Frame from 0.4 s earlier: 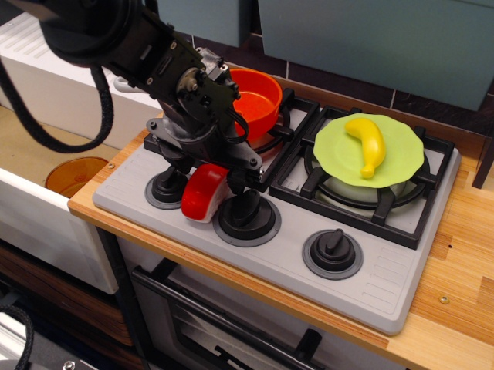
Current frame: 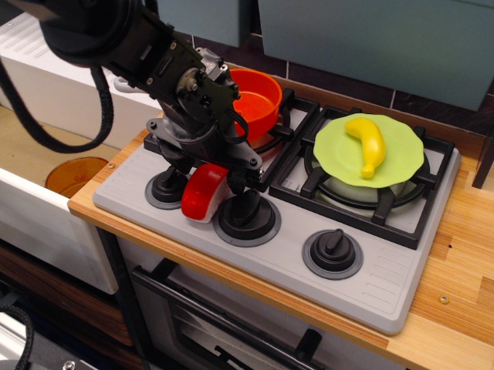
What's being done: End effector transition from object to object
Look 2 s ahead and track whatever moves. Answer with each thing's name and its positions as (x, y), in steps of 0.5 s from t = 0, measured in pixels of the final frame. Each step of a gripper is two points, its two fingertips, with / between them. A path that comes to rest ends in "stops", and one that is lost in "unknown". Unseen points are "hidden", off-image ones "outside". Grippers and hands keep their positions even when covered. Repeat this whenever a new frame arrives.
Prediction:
black robot gripper: (184, 172)/(238, 191) (228, 157)/(286, 176) (273, 142)/(335, 161) (318, 127)/(383, 146) (324, 137)/(390, 153)

